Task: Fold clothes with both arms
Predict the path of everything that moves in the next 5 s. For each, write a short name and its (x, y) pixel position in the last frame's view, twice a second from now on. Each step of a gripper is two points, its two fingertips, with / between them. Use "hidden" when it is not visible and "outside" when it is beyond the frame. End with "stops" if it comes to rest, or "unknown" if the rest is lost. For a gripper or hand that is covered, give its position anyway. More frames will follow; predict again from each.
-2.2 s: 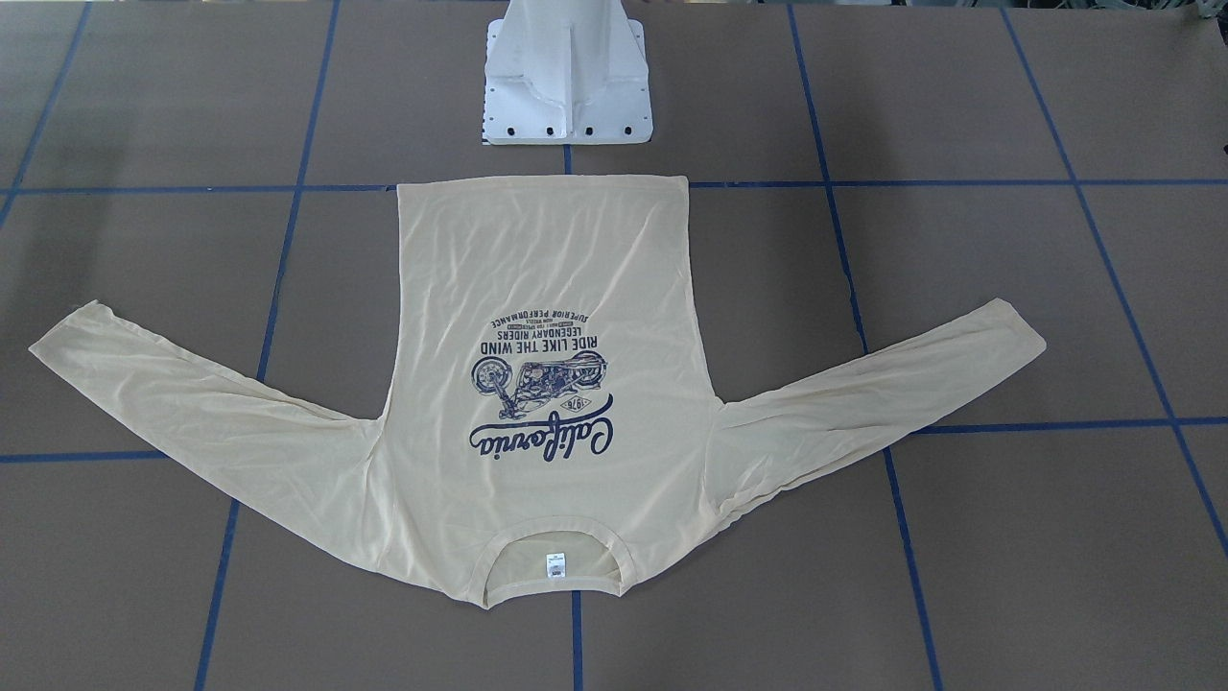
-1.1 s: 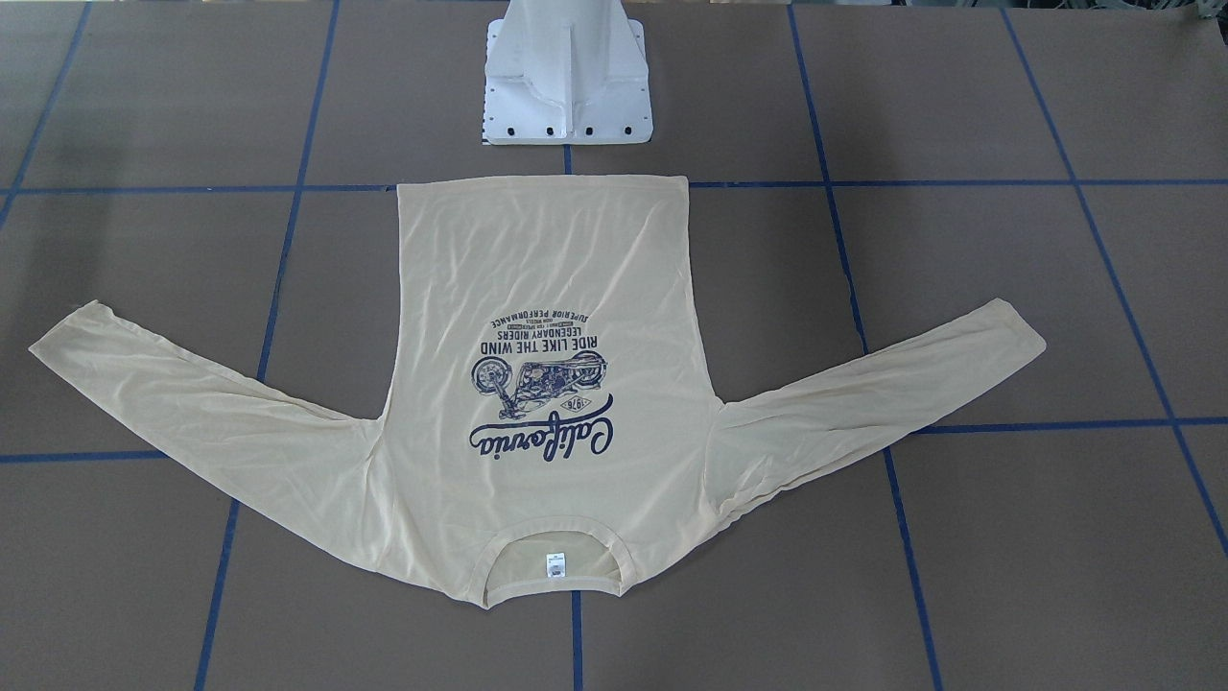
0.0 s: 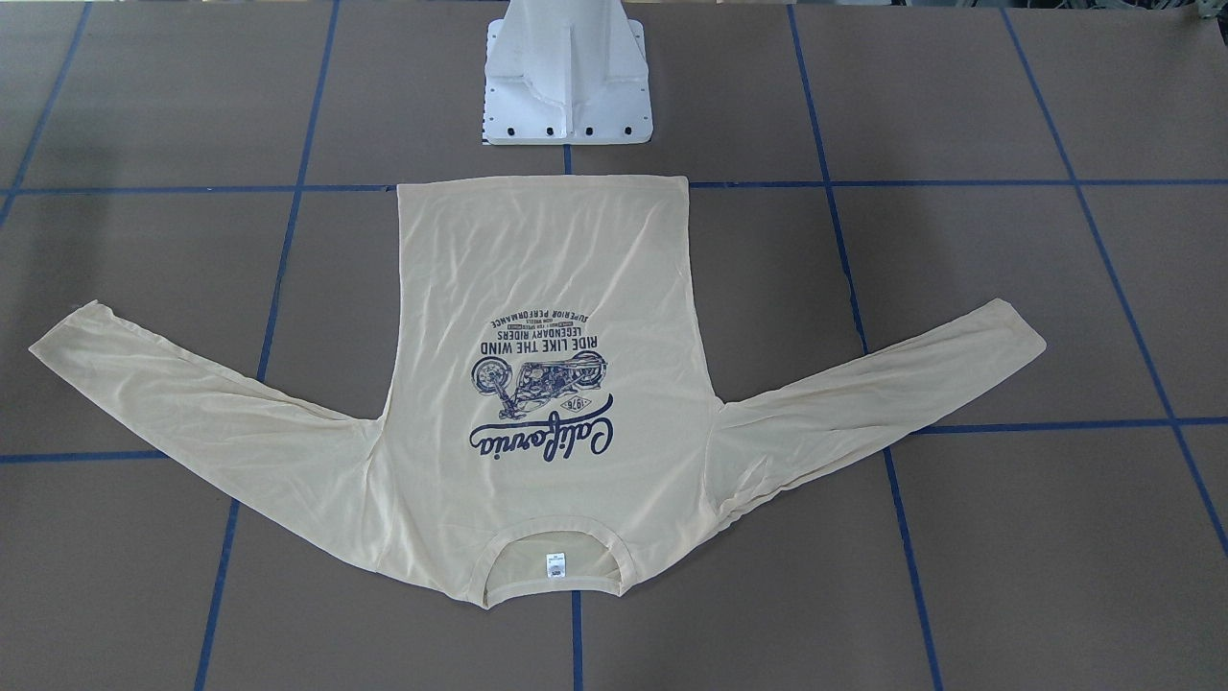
robot's right gripper: outside outside outside (10, 332)/outside (54, 342)/outside (65, 348)/(6, 356) (72, 348)/(19, 355) (70, 346)/(24, 352) (57, 349)/(43, 351) (81, 350)/(79, 351) (179, 397)/(176, 398)

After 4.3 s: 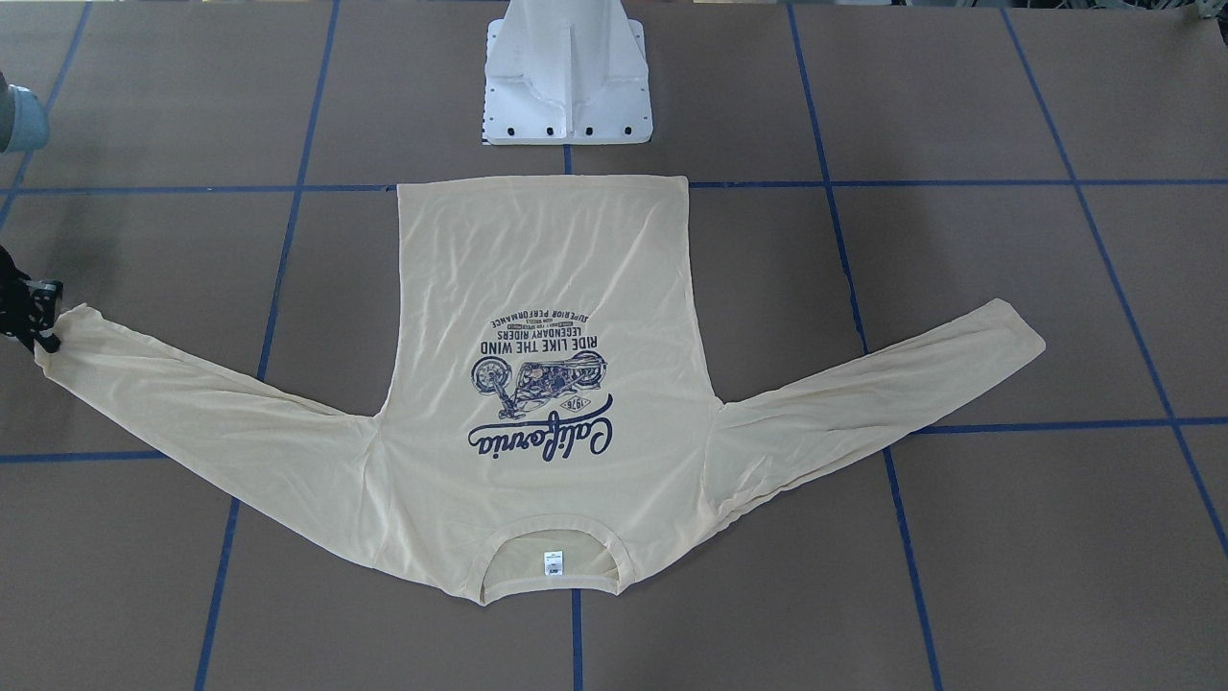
cream long-sleeve printed shirt: (543, 399) (556, 401) (568, 402) (582, 402) (598, 398) stops
robot's left gripper: outside outside outside outside outside outside outside outside/(1214, 279) (1171, 358)/(1090, 334) (1140, 369)/(1067, 352) (1110, 361)/(1051, 352)
robot's right gripper: (61, 350)/(59, 350) (125, 370)/(123, 371) (274, 413)/(271, 413) (500, 427)/(498, 427) (659, 421)/(656, 422) (718, 412)/(715, 413) (762, 401)/(722, 404) (756, 410)/(670, 408) (567, 410)/(476, 414) (302, 343)/(206, 361) (189, 287)/(92, 308)

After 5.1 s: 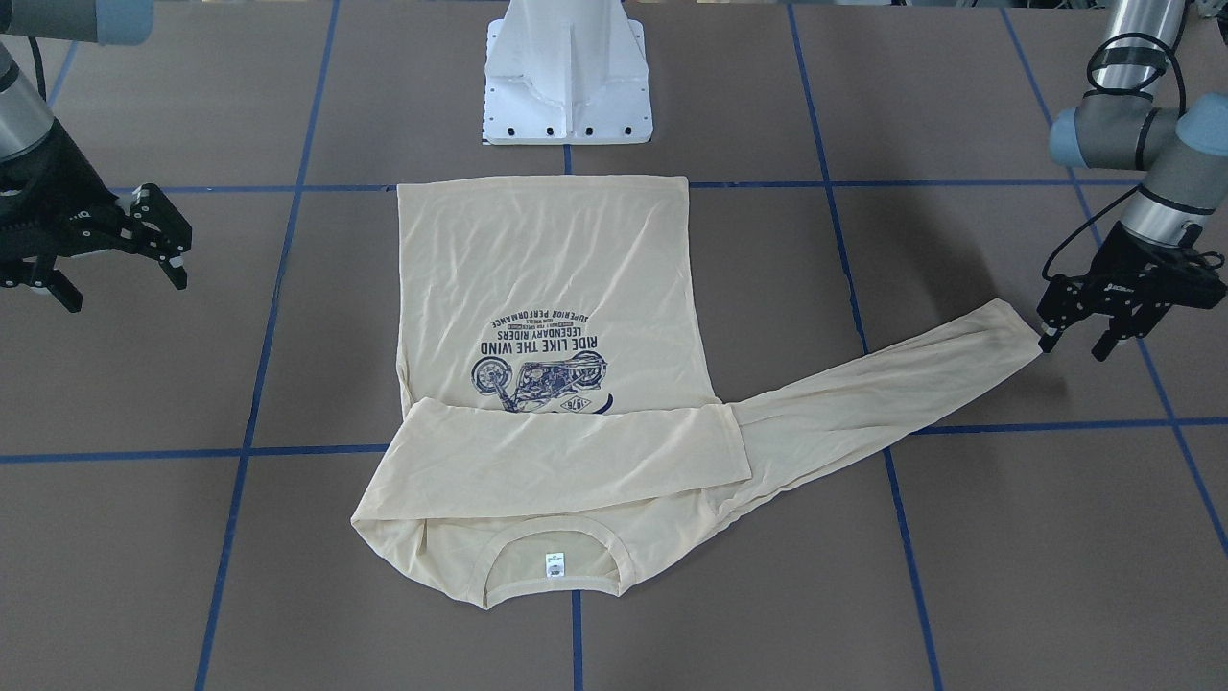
cream long-sleeve printed shirt: (604, 395) (604, 395) (604, 395) (604, 395) (604, 395) (603, 395) (601, 395) (589, 395) (578, 395) (567, 395) (562, 394)
robot's left gripper: (1098, 361)/(1043, 352) (1075, 363)/(1030, 356) (1059, 362)/(1017, 355) (1047, 361)/(1014, 355) (1046, 359)/(1015, 353) (1037, 356)/(1021, 353) (1009, 346)/(1008, 346) (942, 378)/(941, 378) (801, 391)/(800, 391) (646, 398)/(645, 398) (527, 397)/(525, 397)

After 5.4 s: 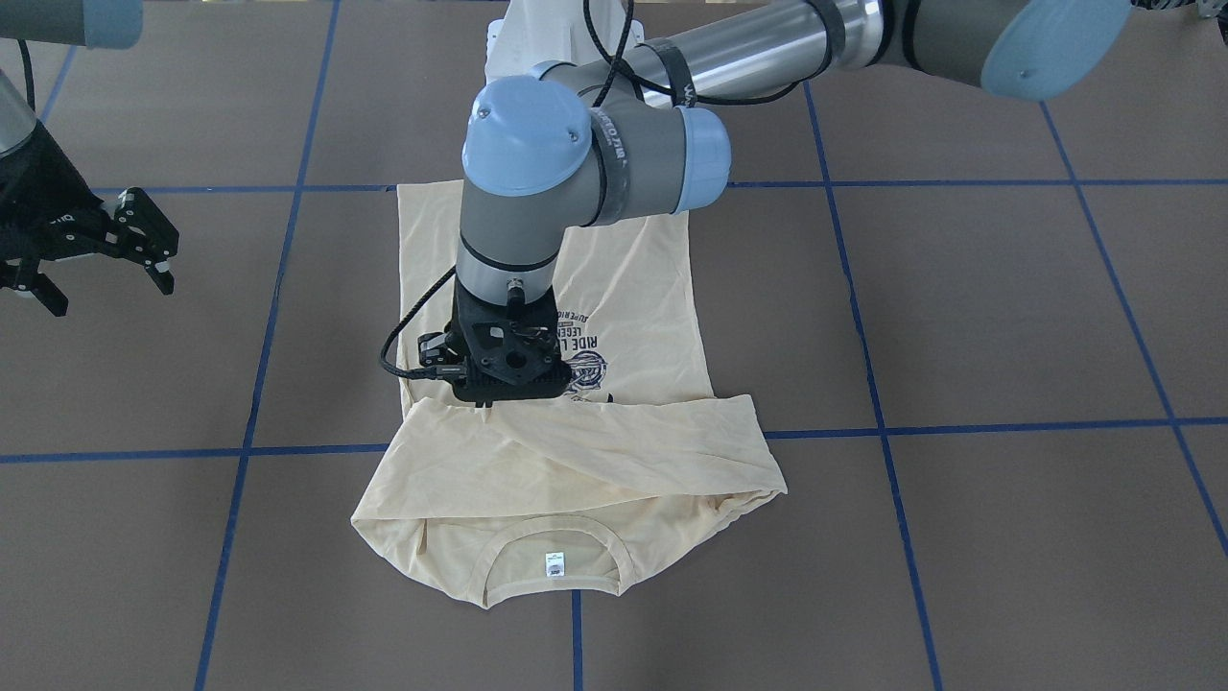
robot's left gripper: (480, 404)/(479, 404) (435, 418)/(434, 418) (400, 416)/(367, 424) (414, 389)/(330, 396) (568, 349)/(494, 339) (729, 298)/(662, 282) (778, 264)/(720, 249) (732, 203)/(677, 193) (700, 176)/(654, 171) (686, 176)/(647, 172) (687, 185)/(656, 182)
robot's right gripper: (169, 290)/(71, 310) (170, 290)/(71, 310) (171, 290)/(73, 310) (175, 289)/(78, 307) (237, 273)/(148, 286) (347, 225)/(270, 232) (382, 187)/(312, 189) (384, 179)/(315, 180) (385, 171)/(318, 176) (382, 176)/(318, 185) (381, 179)/(318, 187)

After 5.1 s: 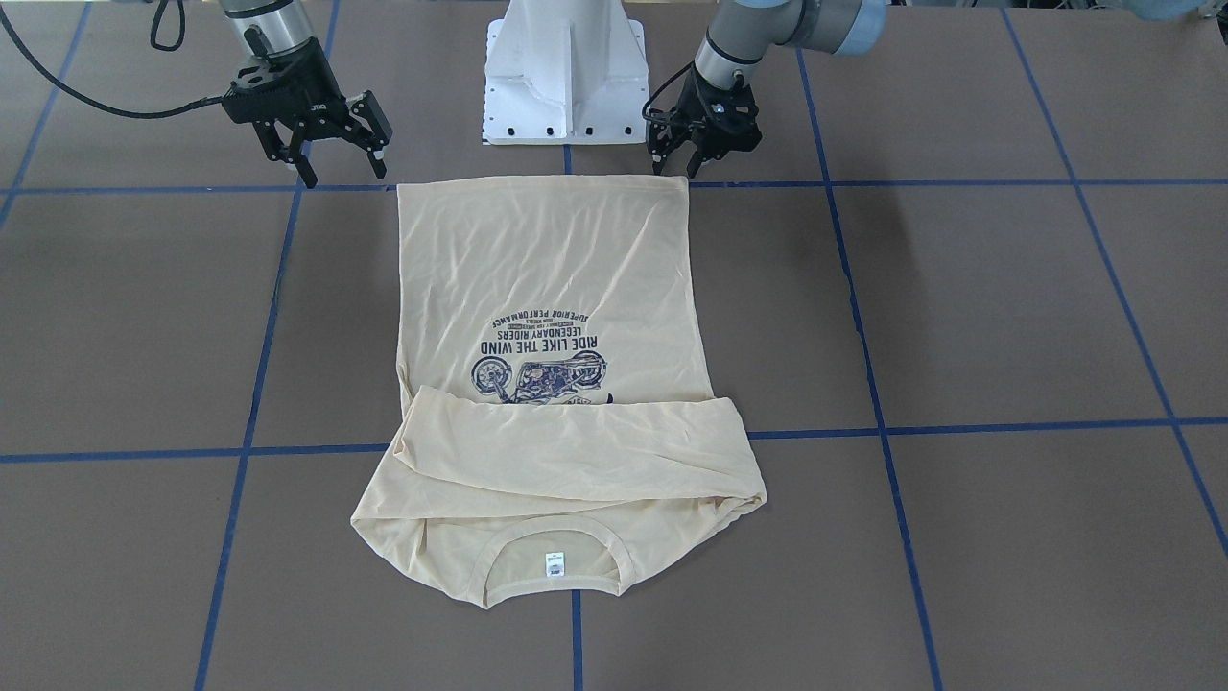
robot's right gripper: (381, 179)/(318, 187) (381, 179)/(317, 188) (381, 179)/(318, 187) (381, 179)/(318, 187) (381, 179)/(317, 188) (381, 179)/(317, 188) (380, 183)/(317, 191) (409, 197)/(349, 203) (422, 198)/(368, 202) (420, 197)/(384, 199) (419, 194)/(387, 196)

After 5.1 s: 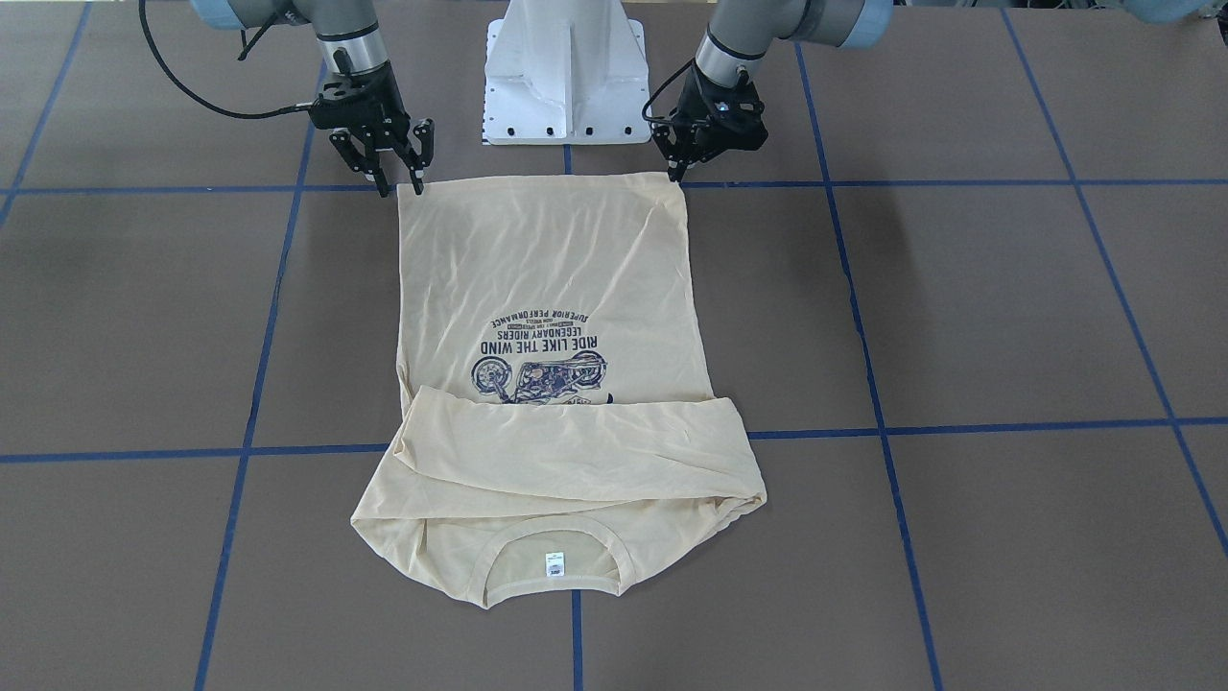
cream long-sleeve printed shirt: (555, 392) (555, 392) (555, 392) (555, 392) (553, 354) (551, 299) (549, 245) (550, 271) (552, 313) (552, 331) (551, 340)
robot's left gripper: (670, 186)/(669, 186) (670, 185)/(669, 185) (669, 185)/(669, 185) (669, 184)/(668, 184) (667, 175)/(667, 175) (668, 104)/(668, 104) (678, 20)/(677, 20) (682, 102)/(681, 102) (714, 200)/(714, 200) (717, 271)/(717, 271) (722, 356)/(722, 356)
robot's right gripper: (419, 193)/(387, 195) (417, 192)/(387, 194) (415, 192)/(392, 193) (407, 192)/(403, 192) (412, 179)/(411, 179) (405, 105)/(404, 106) (387, 9)/(386, 9) (411, 88)/(410, 88) (394, 182)/(393, 182) (368, 263)/(367, 263) (380, 338)/(379, 337)

